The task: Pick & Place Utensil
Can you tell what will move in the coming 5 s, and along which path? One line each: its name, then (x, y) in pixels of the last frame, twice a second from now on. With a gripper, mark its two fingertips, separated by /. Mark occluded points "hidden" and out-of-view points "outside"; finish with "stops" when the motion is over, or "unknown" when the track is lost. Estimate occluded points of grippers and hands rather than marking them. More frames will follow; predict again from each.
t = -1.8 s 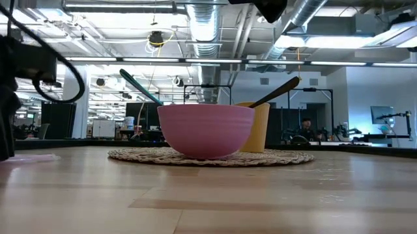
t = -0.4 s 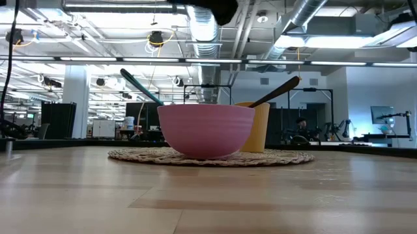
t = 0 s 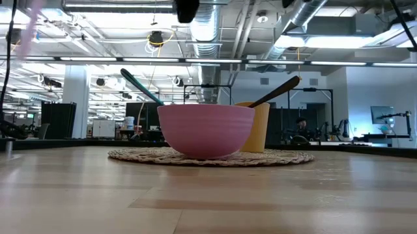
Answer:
pink straw: (36, 7) (101, 12) (96, 10) (93, 10) (121, 7) (166, 16) (206, 36) (238, 57) (240, 80) (242, 102) (242, 103)
robot's right gripper: outside outside outside outside outside outside (217, 20)/(217, 20) (234, 60)/(234, 60) (240, 76)/(242, 77) (239, 76)/(243, 77) (231, 65)/(236, 68)

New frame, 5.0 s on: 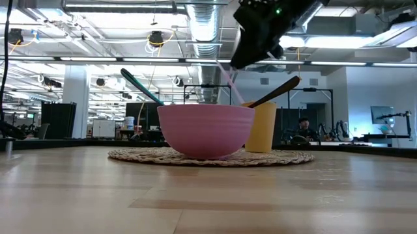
robot's left gripper: outside outside outside (120, 24)/(120, 24) (107, 23)/(107, 23) (112, 47)/(111, 47) stops
robot's right gripper: (231, 65)/(236, 68) (242, 17)/(242, 19) outside (294, 8)/(293, 8) (314, 26)/(314, 26) (333, 34)/(333, 34) (343, 44)/(343, 44) (342, 47)/(342, 47) stops

